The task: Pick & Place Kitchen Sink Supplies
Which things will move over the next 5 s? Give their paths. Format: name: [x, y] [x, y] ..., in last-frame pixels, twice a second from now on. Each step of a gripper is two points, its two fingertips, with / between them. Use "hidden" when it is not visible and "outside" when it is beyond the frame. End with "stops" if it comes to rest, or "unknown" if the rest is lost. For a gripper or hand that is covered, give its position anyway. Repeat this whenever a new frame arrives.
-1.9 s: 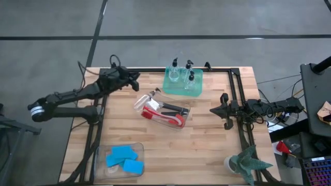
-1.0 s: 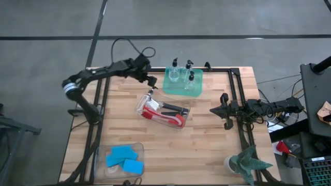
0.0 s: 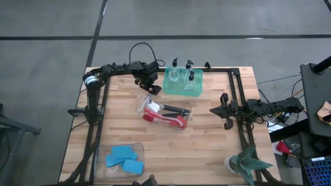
clear pump bottle: [145, 102] [145, 101] [145, 100] [150, 87] [161, 75] [172, 75] [172, 78] [173, 81] stops
robot's left gripper: [149, 91]/[156, 95] [150, 92]/[153, 95] [151, 91]/[153, 93] [151, 78]/[154, 80] [164, 60]/[166, 63] [175, 63]/[178, 66] [176, 67]/[178, 70] [175, 71]/[178, 74] [174, 72]/[178, 77] [171, 77]/[174, 81] [177, 90]/[177, 90]

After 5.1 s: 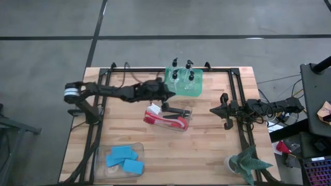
robot's left gripper: [175, 92]/[175, 92] [152, 96]/[152, 96] [140, 102]/[140, 102] [135, 102]/[135, 102] stops

